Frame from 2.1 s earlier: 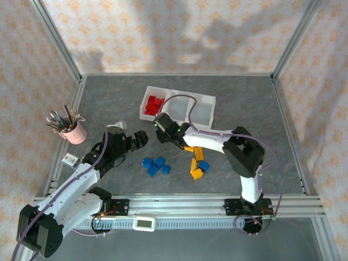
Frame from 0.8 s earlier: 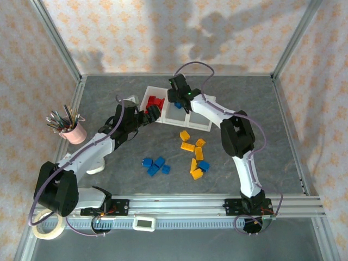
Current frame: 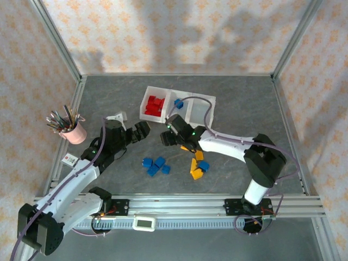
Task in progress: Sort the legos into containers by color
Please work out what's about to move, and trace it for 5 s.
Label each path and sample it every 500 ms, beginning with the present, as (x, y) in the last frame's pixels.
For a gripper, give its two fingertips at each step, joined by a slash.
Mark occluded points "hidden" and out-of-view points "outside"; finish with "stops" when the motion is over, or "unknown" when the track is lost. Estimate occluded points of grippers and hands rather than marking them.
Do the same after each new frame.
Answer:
blue lego brick: (160, 162) (160, 162) hidden hidden hidden hidden hidden hidden hidden (178, 113) hidden
robot's left gripper: (132, 129)/(147, 122) (125, 137)/(139, 128) (122, 138)/(136, 129) (122, 139)/(136, 130) (122, 139)/(136, 129) (122, 139)/(136, 129) (122, 139)/(136, 130) (123, 137)/(138, 128) (129, 126)/(144, 117) (132, 121)/(146, 113) (133, 128)/(147, 121)
robot's right gripper: (163, 134)/(176, 130) (154, 154)/(166, 148) (151, 156)/(164, 149) (153, 156)/(165, 150) (155, 158)/(169, 151) (157, 159)/(170, 155) (164, 158)/(172, 156) (165, 135)/(171, 135) (172, 101)/(178, 101) (169, 102)/(181, 101) (167, 130)/(180, 126)

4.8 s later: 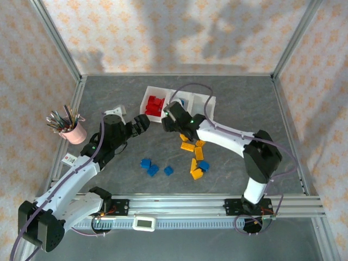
blue lego brick: (169, 171) (169, 171) hidden hidden hidden hidden hidden hidden hidden hidden (180, 110)
robot's left gripper: (132, 123)/(146, 115) (136, 137)/(150, 131) (129, 141)/(143, 133) (128, 141)/(143, 133) (128, 141)/(142, 133) (130, 130)/(145, 121) (131, 123)/(146, 114) (130, 122)/(144, 113) (121, 130)/(136, 121) (116, 138)/(130, 127) (116, 139)/(130, 128)
robot's right gripper: (166, 118)/(180, 115) (163, 152)/(177, 146) (158, 170)/(173, 163) (165, 169)/(173, 165) (166, 159)/(171, 157) (169, 116)/(174, 115) (173, 101)/(180, 101) (168, 106)/(179, 105) (154, 148)/(167, 141) (145, 169)/(158, 159) (148, 170)/(158, 162)

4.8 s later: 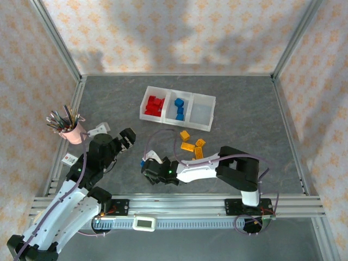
robot's left gripper: (115, 139)/(129, 128) (116, 139)/(130, 128) (120, 134)/(135, 124) (128, 121)/(143, 112) (131, 116)/(146, 108) (128, 114)/(142, 106) (120, 128)/(134, 119) (113, 135)/(126, 124) (111, 137)/(125, 126) stops
robot's right gripper: (147, 171)/(160, 161) (149, 167)/(156, 162) (157, 143)/(165, 140) (172, 101)/(180, 101) (171, 97)/(183, 97) (166, 109)/(180, 107) (149, 138)/(164, 134) (138, 152)/(154, 147) (140, 157)/(155, 152) (144, 160)/(158, 155) (144, 161)/(155, 157)

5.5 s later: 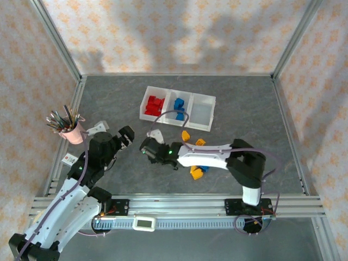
robot's left gripper: (113, 137)/(128, 126) (122, 128)/(137, 118) (124, 125)/(139, 115) (133, 127)/(147, 119) (148, 137)/(163, 133) (150, 139)/(165, 134) (150, 139)/(165, 134) (150, 140)/(165, 135) (146, 135)/(161, 130) (134, 125)/(148, 117) (134, 123)/(149, 115)
robot's right gripper: (150, 149)/(157, 147) (172, 104)/(179, 104) (170, 97)/(182, 96) (189, 113)/(205, 114) (199, 142)/(215, 145) (199, 158)/(215, 161) (201, 159)/(213, 162) (205, 162)/(214, 165) (199, 140)/(206, 141) (176, 101)/(183, 101) (175, 96)/(189, 96)

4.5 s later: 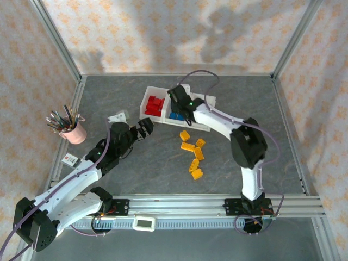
small yellow lego brick: (200, 143) (200, 143) (200, 143) (200, 143) (200, 143) hidden hidden hidden hidden hidden (205, 107)
robot's left gripper: (134, 125)/(148, 117) (134, 123)/(149, 115) (140, 126)/(155, 119) (151, 130)/(166, 124) (151, 130)/(166, 124) (152, 130)/(167, 125) (153, 130)/(168, 125) (155, 127)/(170, 122) (159, 120)/(175, 115) (160, 119)/(175, 114) (152, 125)/(167, 119)
robot's right gripper: (176, 101)/(183, 102) (175, 96)/(188, 96) (192, 114)/(207, 116) (199, 129)/(215, 132) (197, 134)/(211, 138) (204, 142)/(215, 144) (206, 141)/(211, 142) (203, 124)/(209, 125) (202, 102)/(207, 103) (197, 103)/(209, 105) (182, 130)/(196, 129)

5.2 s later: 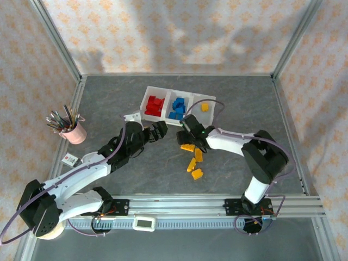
robot's left gripper: (150, 126)/(164, 120) (147, 128)/(162, 121) (147, 128)/(162, 121) (153, 121)/(169, 116) (159, 120)/(175, 115) (157, 118)/(173, 113) (152, 128)/(167, 123) (154, 135)/(168, 129) (153, 135)/(167, 129) (154, 136)/(168, 130) (157, 130)/(171, 124)
robot's right gripper: (180, 134)/(194, 131) (179, 135)/(188, 133) (180, 131)/(185, 130) (195, 109)/(200, 109) (194, 103)/(200, 104) (195, 101)/(206, 103) (199, 131)/(211, 132) (192, 144)/(205, 145) (195, 150)/(207, 151) (200, 151)/(206, 152) (201, 131)/(206, 132)

